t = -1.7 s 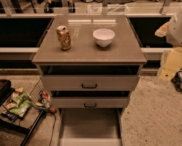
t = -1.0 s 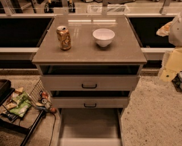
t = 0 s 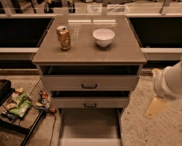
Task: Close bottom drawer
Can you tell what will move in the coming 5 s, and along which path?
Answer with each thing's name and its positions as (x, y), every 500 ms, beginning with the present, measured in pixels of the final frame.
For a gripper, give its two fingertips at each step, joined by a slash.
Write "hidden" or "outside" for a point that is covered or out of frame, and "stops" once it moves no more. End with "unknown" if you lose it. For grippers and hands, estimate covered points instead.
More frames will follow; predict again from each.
robot gripper with yellow fingers: (148, 118)/(145, 114) (142, 125)/(139, 121) (136, 133)/(134, 129) (132, 138)/(130, 134) outside outside outside outside outside outside outside

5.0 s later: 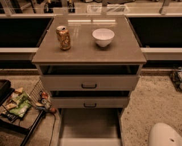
grey drawer with black handle: (90, 128) (90, 127) (90, 125) (90, 123) (90, 121) (90, 120) (90, 119) (90, 116) (90, 115) stops
robot gripper with yellow fingers: outside outside outside (96, 143)/(100, 137) (97, 140)/(101, 134) (97, 136)/(102, 130) (99, 133)/(103, 127) (100, 128)/(104, 123) (102, 125)/(106, 120) (104, 121)/(107, 117) (107, 119)/(109, 115)

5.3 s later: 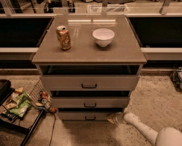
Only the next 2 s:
robot gripper with yellow fingers: (107, 119)/(109, 115) (111, 134)/(109, 130) outside outside outside

